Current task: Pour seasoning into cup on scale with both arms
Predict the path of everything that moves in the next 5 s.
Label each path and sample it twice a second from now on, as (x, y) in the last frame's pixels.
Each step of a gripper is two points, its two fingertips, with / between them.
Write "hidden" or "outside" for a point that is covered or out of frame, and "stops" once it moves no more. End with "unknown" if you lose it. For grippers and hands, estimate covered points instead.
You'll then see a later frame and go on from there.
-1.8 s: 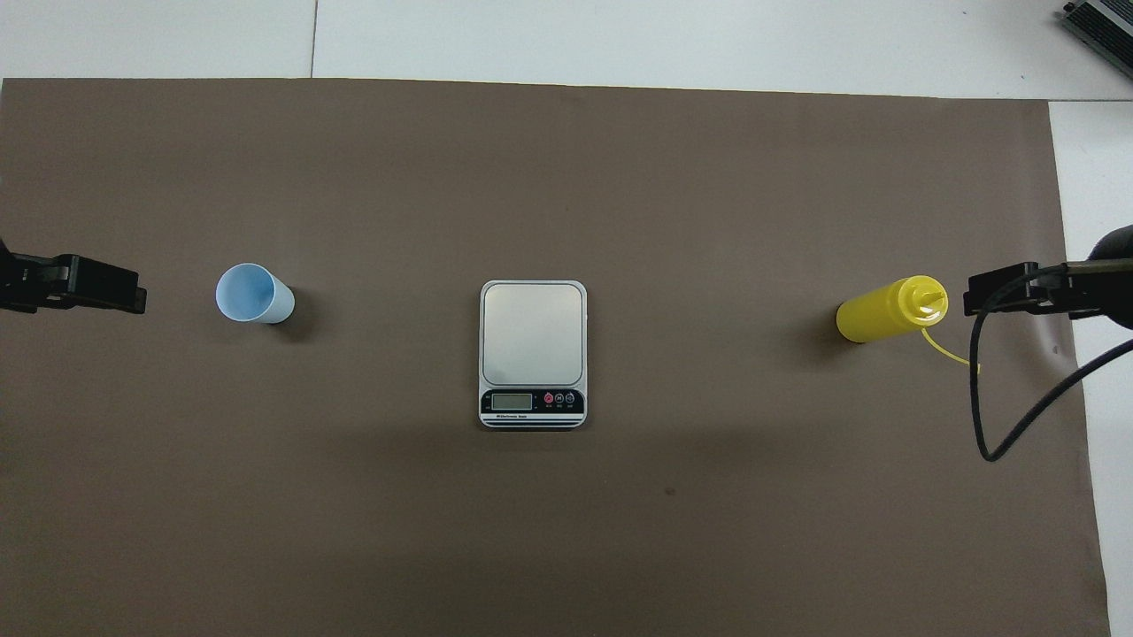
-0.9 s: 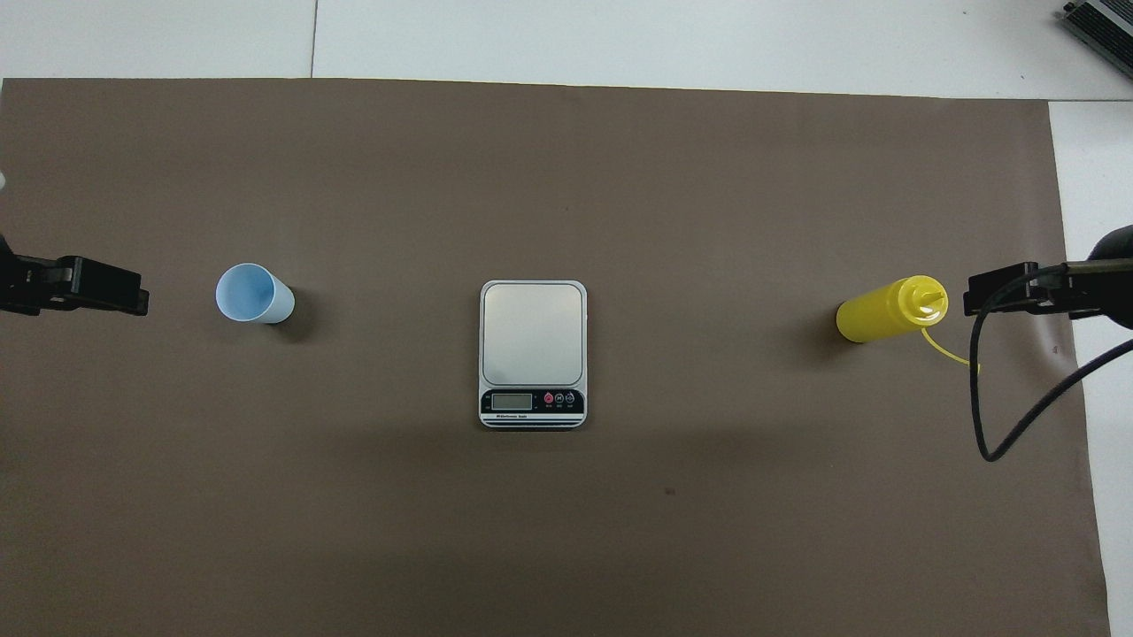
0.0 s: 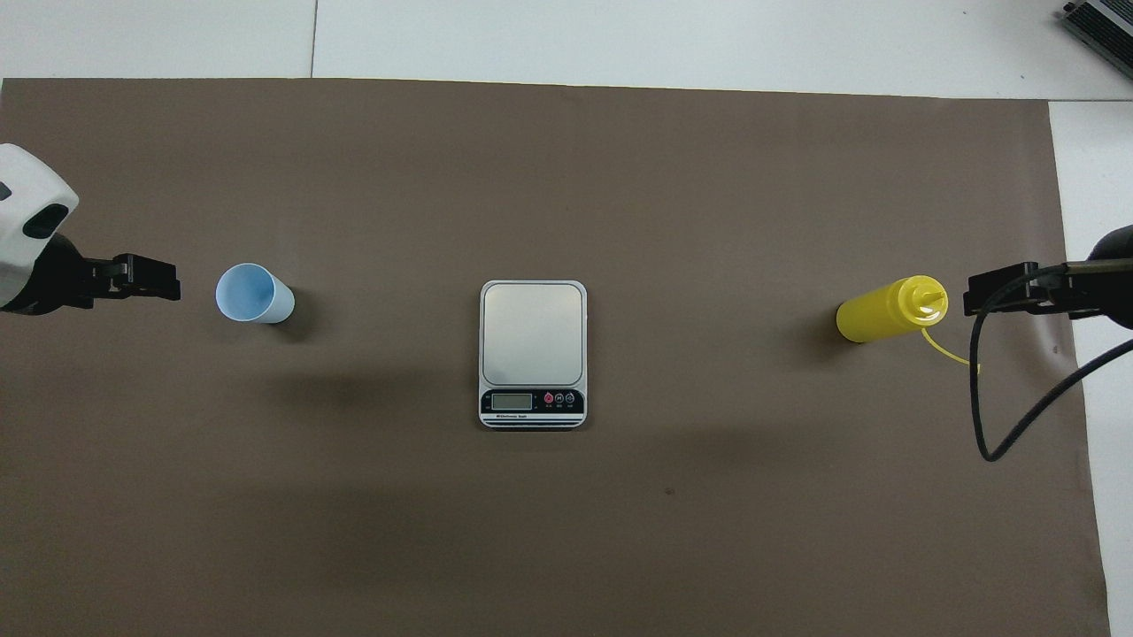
light blue cup: (255, 294) (255, 294) (255, 294) (255, 294) (260, 310) (250, 298) (251, 289) (311, 288) (416, 287) (492, 289) (520, 298)
robot's left gripper: (166, 286)/(83, 295) (214, 276)/(143, 286) (239, 292)/(173, 304) (255, 306)/(199, 320) (235, 309)/(230, 311) (216, 294)/(214, 294) (212, 287)/(210, 287) (329, 291)/(327, 291) (434, 293)/(432, 293) (485, 294)/(483, 294) (496, 305)/(493, 305)

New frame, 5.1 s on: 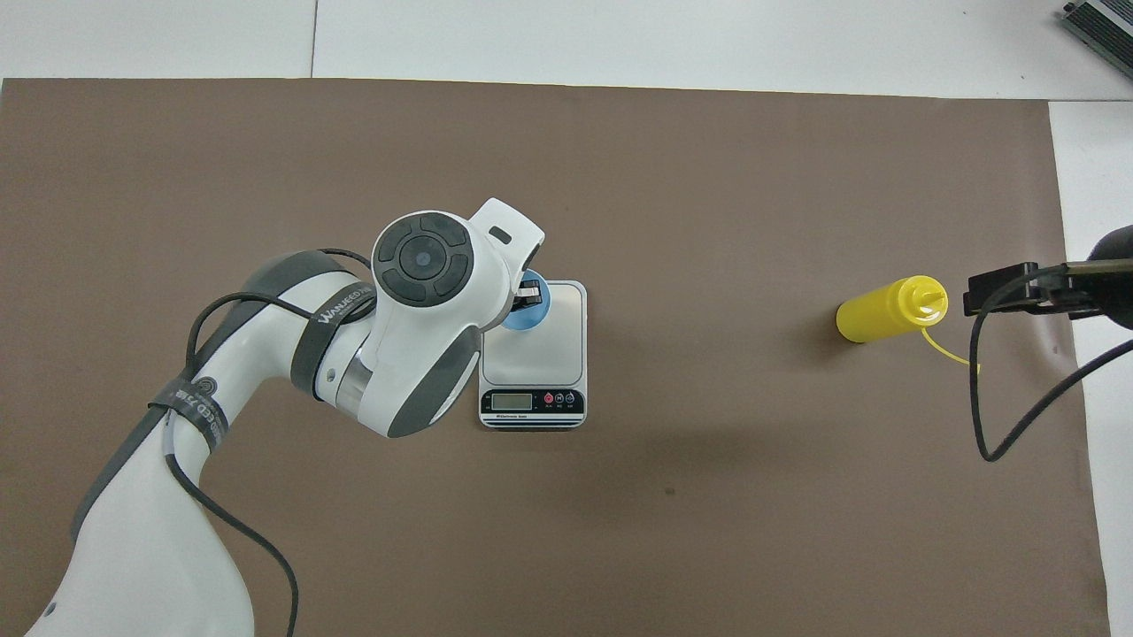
robot's left gripper: (497, 307)/(495, 307) (499, 306)/(497, 307) (507, 306)/(488, 310) (501, 281)/(433, 298) (388, 265)/(309, 274) (256, 277)/(169, 273) (199, 291)/(107, 283) (167, 294)/(74, 282) (167, 294)/(74, 282) (136, 301)/(35, 289) (137, 301)/(35, 297)
robot's right gripper: (1072, 306)/(973, 303) (1072, 306)/(973, 303) (1072, 310)/(973, 307) (1089, 333)/(989, 328) (1099, 339)/(999, 332) (1119, 326)/(1041, 350) (1066, 314)/(1017, 363) (1004, 307)/(971, 363) (943, 302)/(915, 357) (920, 294)/(893, 348) (902, 289)/(875, 337)

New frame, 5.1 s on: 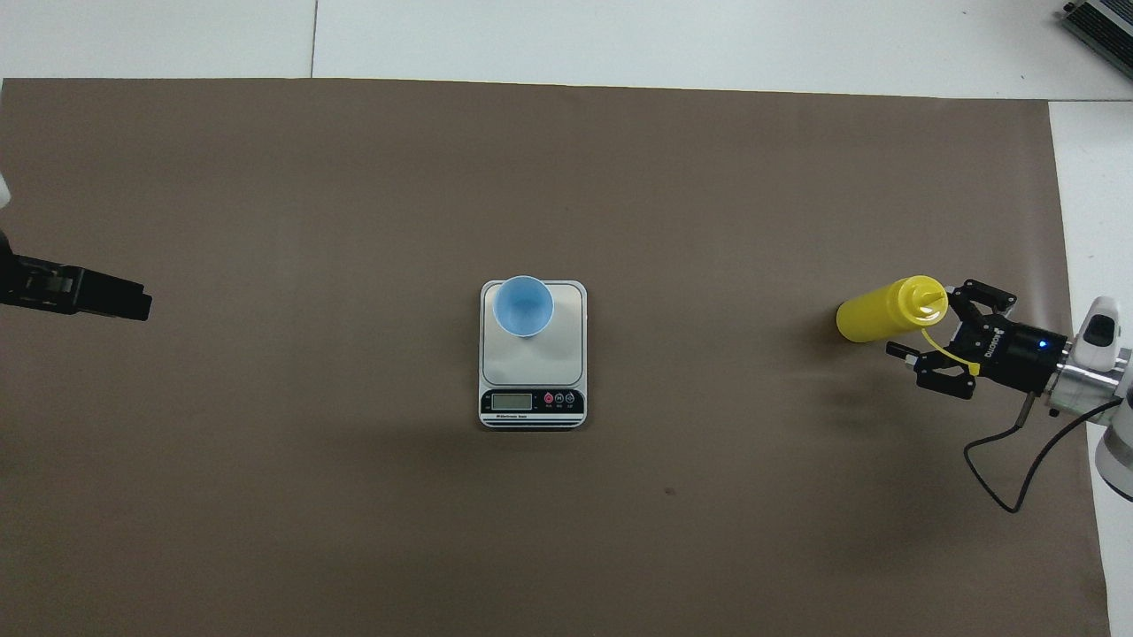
yellow squeeze bottle: (890, 310) (878, 298) (880, 282) (820, 268) (736, 265) (681, 257) (675, 246) (661, 246) (640, 236) (631, 229) (626, 230)
robot's right gripper: (897, 287)/(870, 333) (877, 278)/(860, 308) (880, 259)/(865, 291) (821, 247)/(804, 281) (720, 254)/(697, 287) (689, 231)/(677, 273) (658, 222)/(653, 263) (630, 226)/(633, 267) (612, 219)/(624, 257) (601, 216)/(619, 253) (599, 219)/(618, 255)

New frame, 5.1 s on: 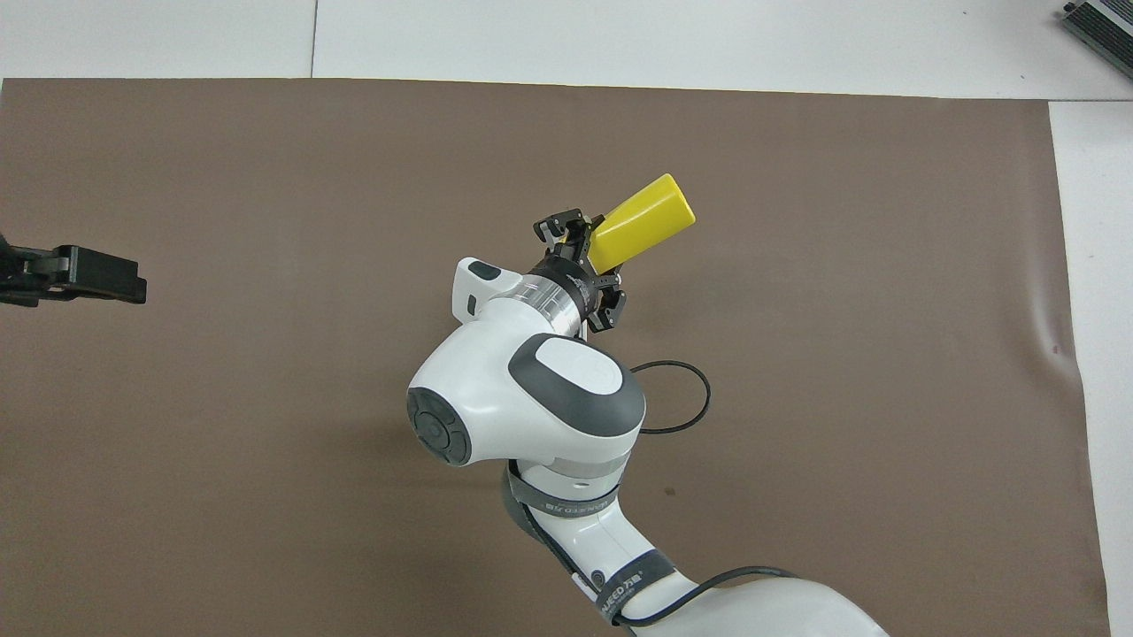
yellow squeeze bottle: (625, 230) (623, 234) (625, 238) (656, 238) (703, 245) (746, 271) (788, 276) (825, 281) (856, 296) (876, 313) (886, 327)
robot's right gripper: (599, 220)/(618, 255) (600, 221)/(619, 257) (597, 223)/(616, 260) (643, 212)/(647, 256) (689, 217)/(679, 263) (757, 246)/(733, 286) (794, 249)/(766, 282) (839, 266)/(815, 299) (864, 278)/(842, 310) (872, 294)/(849, 325) (890, 309)/(869, 340)

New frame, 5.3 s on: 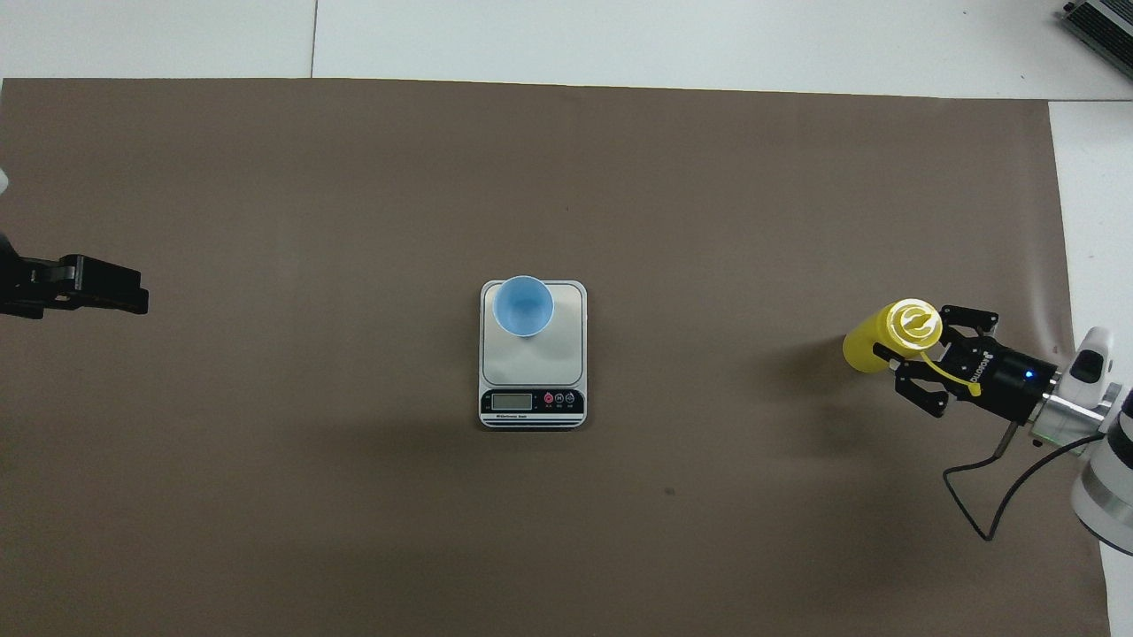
robot's right gripper: (892, 314)/(871, 345) (905, 312)/(873, 358) (922, 319)/(887, 371) (950, 354)/(925, 412) (1018, 326)/(994, 393) (1045, 322)/(1019, 396) (1030, 320)/(974, 377) (1008, 322)/(921, 351) (1006, 327)/(907, 332) (1030, 301)/(928, 305) (1025, 292)/(925, 296)

